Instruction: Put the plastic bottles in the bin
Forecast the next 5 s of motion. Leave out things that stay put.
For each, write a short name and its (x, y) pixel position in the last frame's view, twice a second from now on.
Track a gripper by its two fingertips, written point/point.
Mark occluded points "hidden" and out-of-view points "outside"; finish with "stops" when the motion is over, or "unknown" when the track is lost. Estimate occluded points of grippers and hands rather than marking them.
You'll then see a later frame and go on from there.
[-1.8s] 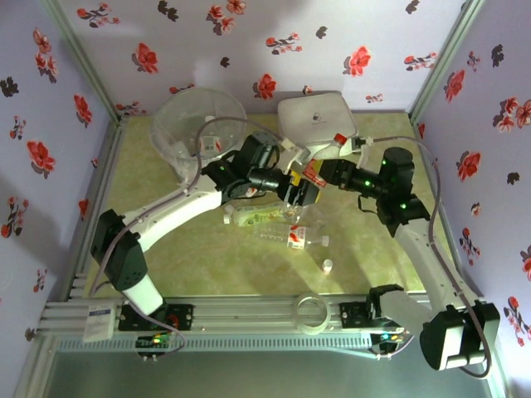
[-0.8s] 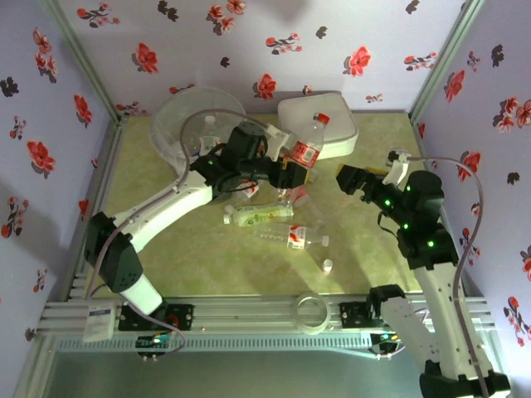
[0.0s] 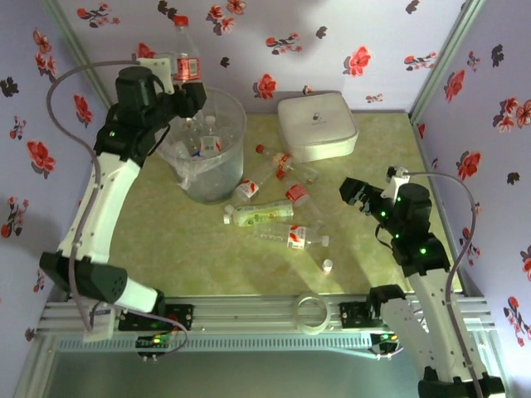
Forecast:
clear bottle with red cap and red label: (189, 75) (199, 107) (208, 138) stops
clear bottle with red cap and orange label: (287, 163) (287, 163) (287, 163) (287, 163) (287, 163) (287, 163) (287, 163) (288, 162) (289, 161) (290, 153) (294, 137)
robot's left gripper: (185, 88)/(201, 87) (192, 123)/(213, 125) (191, 110)/(215, 114) (206, 119)/(214, 120) (206, 121)/(214, 122) (192, 118)/(215, 121) (191, 155)/(215, 155) (192, 174)/(214, 171) (190, 160)/(213, 159) (190, 159)/(213, 159) (206, 146)/(229, 144)
robot's right gripper: (347, 180)/(371, 188) (347, 183)/(371, 192) (345, 186)/(369, 196) (345, 186)/(369, 196) (341, 196)/(366, 206) (332, 207)/(356, 215) (316, 180)/(337, 179) (296, 172)/(318, 169) (294, 180)/(314, 178) (298, 171)/(314, 168) (308, 167)/(324, 166)

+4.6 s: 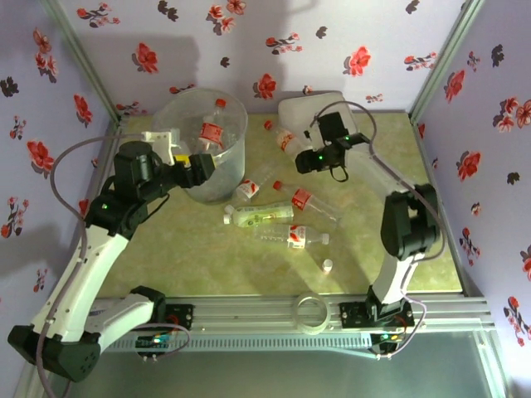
clear bottle with red cap and red label: (210, 136) (210, 136) (210, 136) (210, 136) (210, 136) (210, 136) (207, 137) (197, 140) (191, 141) stops
clear bottle with red cap and orange label: (291, 147) (295, 135) (270, 129) (267, 130) (228, 102) (208, 90) (214, 109) (219, 130) (217, 134) stops
robot's left gripper: (189, 158)/(212, 157) (226, 142)/(249, 141) (268, 137)/(290, 135) (274, 132)/(287, 130) (251, 114)/(264, 112) (200, 76)/(217, 78) (208, 110)/(223, 116) (206, 107)/(230, 117) (214, 114)/(224, 116) (208, 124)/(214, 125) (202, 127)/(220, 128)
robot's right gripper: (301, 166)/(317, 163) (302, 167)/(318, 165) (279, 170)/(293, 166) (272, 172)/(288, 167) (288, 172)/(315, 164) (312, 187)/(341, 183) (312, 189)/(342, 186) (310, 190)/(340, 187) (310, 191)/(340, 188) (311, 194)/(340, 192) (331, 201)/(362, 197)

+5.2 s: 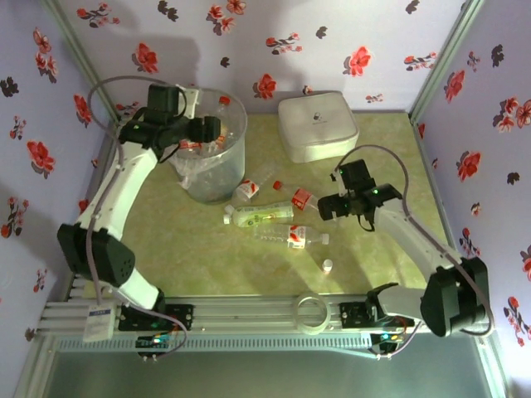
clear bottle with red cap and red label: (308, 202) (308, 202) (308, 201) (309, 196) (313, 184) (315, 164) (301, 156) (285, 155) (275, 144) (246, 125) (203, 110)
robot's left gripper: (194, 123)/(217, 126) (173, 137)/(199, 138) (179, 157)/(201, 154) (179, 161)/(201, 157) (179, 160)/(201, 156) (217, 148)/(238, 145) (272, 149)/(294, 149) (283, 149)/(301, 149) (283, 144)/(298, 143) (229, 91)/(246, 91) (167, 79)/(188, 77)
robot's right gripper: (326, 208)/(355, 200) (325, 218)/(349, 203) (326, 224)/(347, 212) (325, 224)/(343, 214) (330, 215)/(344, 207) (322, 201)/(338, 198) (287, 195)/(300, 192) (275, 196)/(286, 192) (273, 194)/(294, 187) (313, 194)/(342, 189) (317, 202)/(347, 199)

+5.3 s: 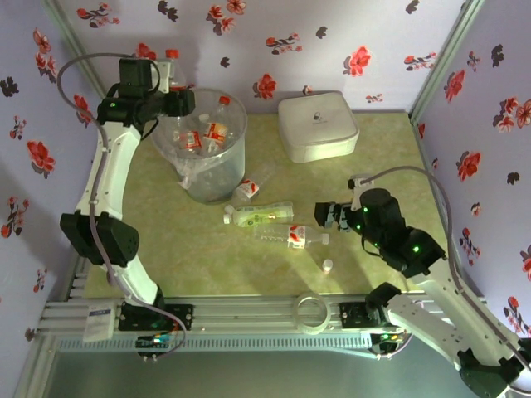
clear bottle with red cap and orange label: (216, 134) (216, 134) (222, 131) (226, 129) stops
clear bottle with red cap and red label: (177, 102) (193, 124) (201, 129) (205, 132) stops
clear bottle with white cap and red-white label: (291, 236) (291, 236) (291, 236) (291, 236) (291, 236) (291, 236) (291, 236) (292, 220) (294, 193) (296, 167) (285, 150)
robot's left gripper: (169, 99)/(190, 99) (172, 112)/(200, 115) (188, 106)/(202, 107) (197, 122)/(211, 123) (176, 102)/(202, 104) (179, 154)/(203, 152) (176, 155)/(199, 152) (172, 154)/(196, 151) (171, 150)/(196, 147) (224, 142)/(243, 141) (265, 145)/(288, 150)
robot's right gripper: (320, 203)/(350, 201) (316, 206)/(346, 204) (315, 205)/(346, 202) (316, 213)/(346, 207) (314, 223)/(337, 207) (309, 244)/(319, 218) (303, 247)/(309, 224) (303, 241)/(307, 224) (302, 230)/(309, 214) (308, 188)/(323, 179) (282, 173)/(296, 165)

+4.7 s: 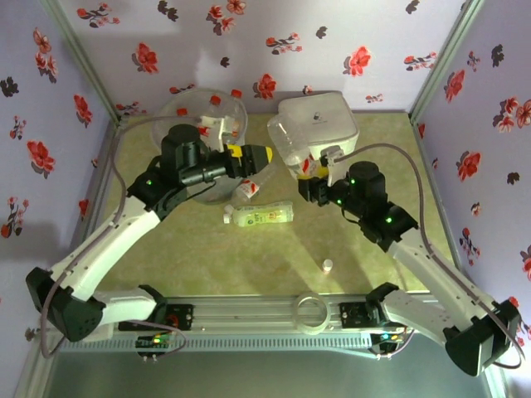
clear bottle with white cap and red-white label: (296, 156) (277, 147) (275, 145) (242, 106) (178, 78) (181, 97) (184, 116) (184, 128) (178, 129) (173, 129) (173, 129)
robot's left gripper: (250, 150)/(270, 151) (269, 144)/(293, 149) (272, 138)/(287, 141) (238, 101)/(254, 103) (171, 72)/(191, 72) (177, 108)/(194, 109) (178, 110)/(206, 112) (195, 87)/(219, 91) (214, 106)/(231, 107) (206, 108)/(223, 106) (191, 100)/(213, 99)
robot's right gripper: (299, 177)/(313, 170) (278, 173)/(291, 166) (275, 173)/(290, 164) (292, 177)/(319, 161) (305, 199)/(334, 185) (307, 203)/(336, 190) (307, 202)/(336, 189) (301, 205)/(330, 192) (301, 206)/(329, 193) (297, 204)/(325, 192) (288, 219)/(303, 193)

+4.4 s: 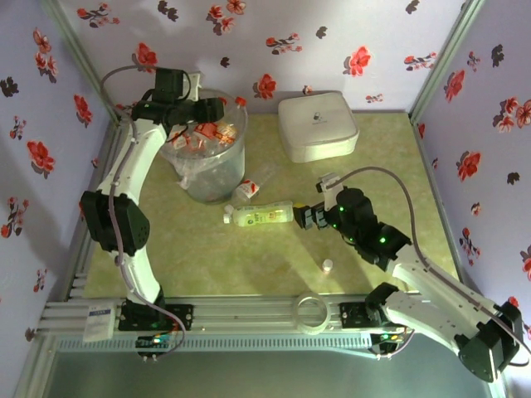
green-label bottle with white cap: (260, 215) (260, 215) (260, 215) (260, 214) (262, 209) (268, 193) (279, 173) (289, 153) (293, 147) (300, 144) (296, 143)
robot's left gripper: (204, 111)/(221, 109) (197, 93)/(217, 92) (171, 151)/(198, 147) (166, 183)/(192, 174) (166, 175)/(191, 165) (167, 170)/(190, 159) (236, 158)/(260, 156) (267, 152)/(288, 151) (277, 155)/(298, 156) (290, 160)/(303, 161) (290, 158)/(303, 157)
robot's right gripper: (298, 205)/(326, 192) (290, 216)/(310, 192) (279, 220)/(283, 191) (277, 226)/(279, 203) (279, 225)/(281, 209) (284, 212)/(293, 195) (279, 179)/(295, 171) (273, 173)/(289, 168) (273, 179)/(289, 173) (279, 174)/(292, 169) (277, 173)/(289, 168)

